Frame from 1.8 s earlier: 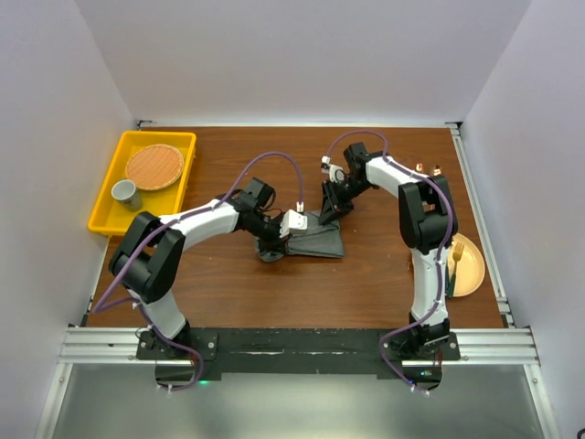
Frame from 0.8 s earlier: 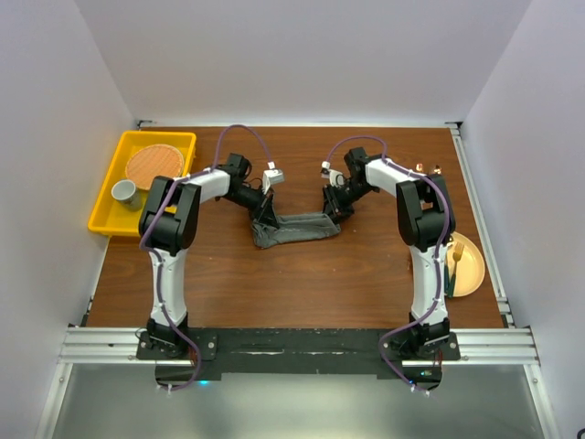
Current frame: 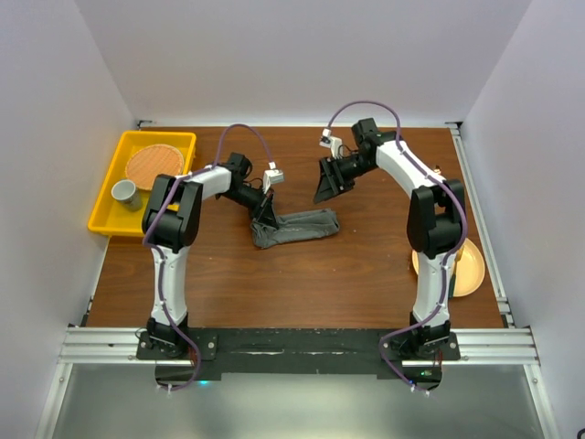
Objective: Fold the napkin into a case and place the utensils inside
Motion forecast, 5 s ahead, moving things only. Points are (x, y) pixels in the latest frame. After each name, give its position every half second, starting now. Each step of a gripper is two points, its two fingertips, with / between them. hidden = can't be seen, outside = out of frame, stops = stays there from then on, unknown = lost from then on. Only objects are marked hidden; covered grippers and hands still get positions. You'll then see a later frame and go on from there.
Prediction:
grey cloth napkin: (293, 228) (293, 228) (294, 228) (297, 232) (297, 237) (296, 255) (296, 255) (295, 254) (293, 251) (291, 250) (288, 248)
robot's left gripper: (279, 227)/(279, 227) (279, 227)/(279, 227) (278, 224)/(280, 227) (271, 203)/(275, 216) (273, 223)/(275, 227) (264, 202)/(269, 216) (313, 250)/(308, 268) (318, 273)/(313, 285) (314, 257)/(314, 257) (309, 243)/(309, 243) (306, 243)/(306, 243)
robot's right gripper: (314, 202)/(323, 199) (314, 220)/(320, 212) (320, 226)/(321, 225) (320, 227)/(320, 227) (320, 233)/(320, 233) (320, 250)/(320, 250) (319, 250)/(319, 250) (319, 251)/(319, 251) (319, 251)/(319, 251) (319, 250)/(319, 250) (319, 245)/(324, 244)

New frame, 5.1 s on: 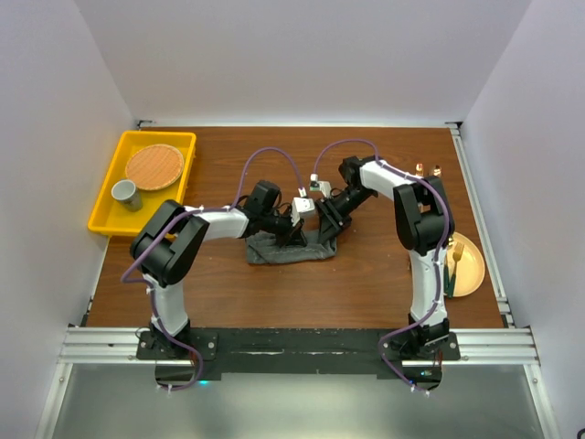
robot's left gripper: (306, 243)/(306, 243) (306, 244)/(306, 244) (306, 242)/(306, 242) (302, 217)/(308, 235) (309, 227)/(312, 240) (315, 235)/(316, 242) (315, 236)/(317, 246) (312, 219)/(317, 236) (316, 230)/(318, 239) (316, 236)/(317, 240) (316, 241)/(316, 241)

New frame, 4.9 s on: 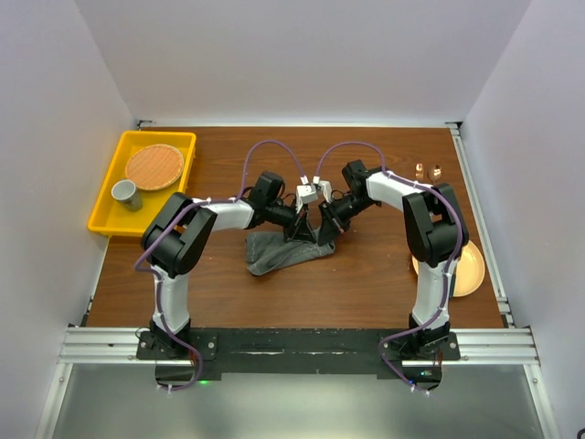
grey cloth napkin: (284, 250) (282, 254) (282, 254) (282, 255) (281, 255) (280, 257) (279, 257) (278, 259) (275, 263) (273, 268) (275, 271)
robot's left gripper: (316, 241)/(316, 241) (312, 250)/(312, 250) (312, 250)/(312, 250) (311, 250)/(311, 250) (309, 251)/(309, 251) (308, 253)/(308, 253) (306, 253)/(306, 253) (306, 253)/(306, 253) (300, 255)/(300, 255) (300, 258)/(300, 258) (303, 266)/(303, 266)
robot's right gripper: (319, 243)/(319, 243) (316, 236)/(318, 234) (320, 232)/(321, 232) (320, 245)/(322, 243) (317, 244)/(322, 239) (319, 244)/(320, 242) (316, 241)/(319, 235) (317, 251)/(319, 247) (314, 243)/(317, 239) (308, 247)/(311, 243) (307, 251)/(310, 246)

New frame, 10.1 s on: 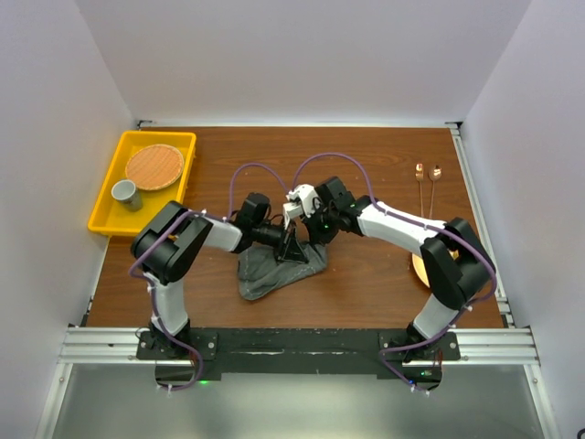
grey cloth napkin: (277, 267) (273, 265) (275, 262) (276, 260) (274, 259) (274, 258) (274, 258) (274, 258) (274, 258) (275, 257) (278, 252)
robot's left gripper: (308, 259)/(308, 259) (302, 256)/(302, 256) (305, 251)/(305, 251) (305, 249)/(305, 249) (302, 244)/(303, 244) (288, 239)/(291, 237) (258, 221)/(264, 229) (257, 253)/(259, 279) (268, 259)/(272, 280) (269, 265)/(269, 268) (274, 252)/(274, 252)

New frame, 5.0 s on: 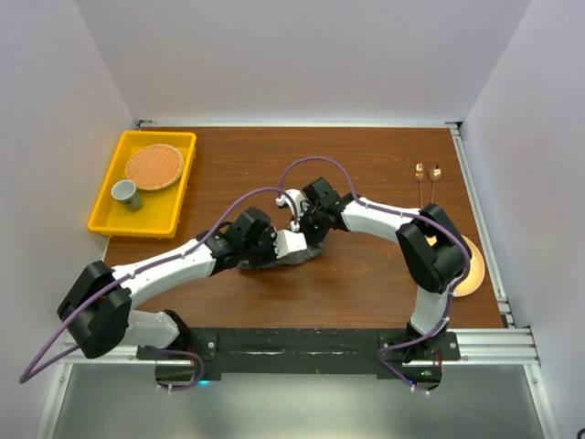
grey cloth napkin: (278, 252) (277, 250) (278, 250) (280, 247) (281, 245) stops
robot's left gripper: (273, 254)/(273, 254) (265, 246)/(265, 246) (268, 250)/(268, 250) (271, 248)/(271, 248) (272, 246)/(272, 246) (276, 231)/(276, 231) (273, 237)/(273, 237) stops
robot's right gripper: (306, 241)/(306, 241) (306, 240)/(306, 240) (307, 238)/(307, 238) (309, 233)/(309, 233) (310, 236)/(310, 236) (310, 234)/(310, 234) (309, 231)/(309, 231) (307, 231)/(314, 223) (310, 232)/(320, 214) (312, 237)/(319, 222) (313, 230)/(315, 225)

